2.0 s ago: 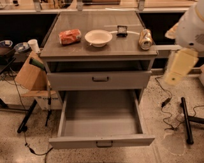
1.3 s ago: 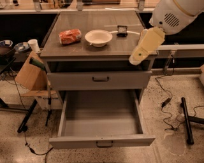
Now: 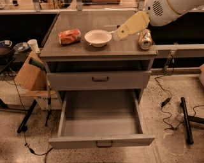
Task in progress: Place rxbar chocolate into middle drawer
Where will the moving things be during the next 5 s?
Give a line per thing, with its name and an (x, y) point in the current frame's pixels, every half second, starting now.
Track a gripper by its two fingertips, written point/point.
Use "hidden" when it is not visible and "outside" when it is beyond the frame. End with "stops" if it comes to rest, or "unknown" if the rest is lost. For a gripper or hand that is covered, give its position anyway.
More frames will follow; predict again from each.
robot gripper with yellow fingers: (115, 37)/(144, 12) (114, 34)/(144, 14) (107, 28)/(138, 20) (104, 21)/(141, 19) (102, 17)/(142, 17) (98, 15)/(140, 16) (96, 17)/(138, 18) (92, 18)/(133, 19) (88, 18)/(127, 20) (88, 21)/(125, 23) (89, 23)/(125, 24)

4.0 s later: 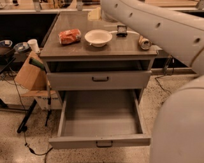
robot gripper with yellow fingers: (88, 18)/(127, 20) (88, 21)/(125, 23) (89, 23)/(125, 24) (92, 25)/(126, 25) (95, 25)/(128, 25) (98, 25)/(130, 26) (101, 27)/(132, 28) (103, 30)/(133, 30) (103, 32)/(133, 32) (108, 33)/(128, 32) (114, 33)/(122, 32)

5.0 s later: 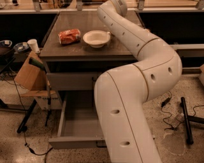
black rxbar chocolate bar: hidden hidden hidden (123, 26) (123, 29) (124, 31) stops
robot gripper with yellow fingers: (114, 33)/(122, 32) (116, 32)/(121, 32) (119, 28)/(122, 28) (122, 21)/(125, 21) (126, 14)/(128, 14) (129, 8)/(132, 8) (127, 9)/(132, 9) (120, 12)/(130, 13) (113, 18)/(126, 19) (103, 17)/(128, 20) (98, 18)/(131, 21)

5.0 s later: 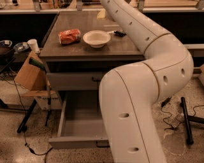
black rxbar chocolate bar: (124, 31) (124, 31) hidden hidden hidden hidden hidden hidden hidden hidden (124, 21)
robot gripper with yellow fingers: (98, 18)/(131, 21) (97, 21)/(130, 22) (97, 23)/(130, 24) (100, 24)/(132, 25) (105, 26)/(133, 27) (108, 29)/(132, 28) (113, 31)/(130, 29) (118, 32)/(126, 30) (121, 31)/(125, 30) (121, 28)/(125, 27) (121, 21)/(127, 20)

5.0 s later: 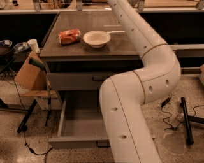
black rxbar chocolate bar: (124, 21) (125, 13) (128, 7) (131, 6) (127, 11) (119, 20) (110, 28) (103, 48) (100, 66) (97, 82) (96, 98)
robot gripper with yellow fingers: (121, 21)/(127, 20) (122, 13)/(128, 12) (123, 6)/(130, 5) (126, 5)/(133, 4) (122, 11)/(129, 9) (115, 21)/(120, 17) (108, 31)/(112, 25) (102, 51)/(106, 46) (99, 70)/(102, 65) (97, 88)/(100, 82) (95, 103)/(98, 97)

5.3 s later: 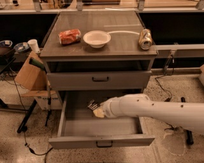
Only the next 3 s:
black rxbar chocolate bar: (96, 108) (99, 116) (100, 120) hidden hidden hidden hidden
robot gripper with yellow fingers: (95, 113)/(98, 107) (97, 122)/(101, 116) (98, 125)/(102, 119) (93, 117)/(107, 115) (88, 108)/(112, 111) (86, 104)/(115, 106) (85, 100)/(115, 102)

